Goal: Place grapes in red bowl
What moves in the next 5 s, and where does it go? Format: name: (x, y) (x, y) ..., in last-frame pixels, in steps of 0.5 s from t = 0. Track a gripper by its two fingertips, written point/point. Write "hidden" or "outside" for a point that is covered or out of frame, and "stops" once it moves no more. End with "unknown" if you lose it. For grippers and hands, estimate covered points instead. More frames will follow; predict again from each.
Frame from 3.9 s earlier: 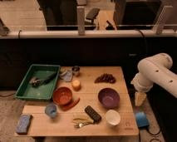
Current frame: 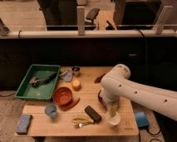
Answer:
robot's right gripper: (111, 113)/(100, 94) (105, 115)/(93, 96) (107, 101)/(97, 83) (112, 89)/(104, 72) (116, 83)/(109, 66) (116, 79)/(110, 63) (114, 78)/(108, 63) (114, 78)/(108, 63) (114, 80)/(108, 65) (114, 80)/(108, 65) (116, 83)/(109, 67)

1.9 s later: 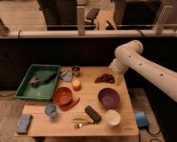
robot's right gripper: (115, 84)/(109, 67) (116, 79)/(110, 63) (114, 78)/(108, 63) (114, 78)/(108, 63) (114, 80)/(108, 64) (115, 81)/(108, 65) (115, 83)/(109, 67) (115, 82)/(109, 66) (114, 83)/(109, 68) (112, 82)/(108, 68) (110, 83)/(106, 69)

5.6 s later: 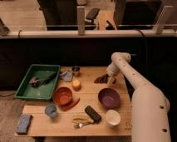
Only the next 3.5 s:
bunch of dark red grapes: (105, 79) (104, 79) (102, 79) (100, 78) (98, 78) (97, 78) (95, 78) (93, 77)
robot's right gripper: (107, 84)/(104, 73) (106, 81)/(105, 78) (106, 79)/(106, 78) (106, 77)/(105, 76) (104, 76)/(104, 75) (102, 76)/(101, 75) (98, 76)/(97, 76) (92, 76)/(92, 76)

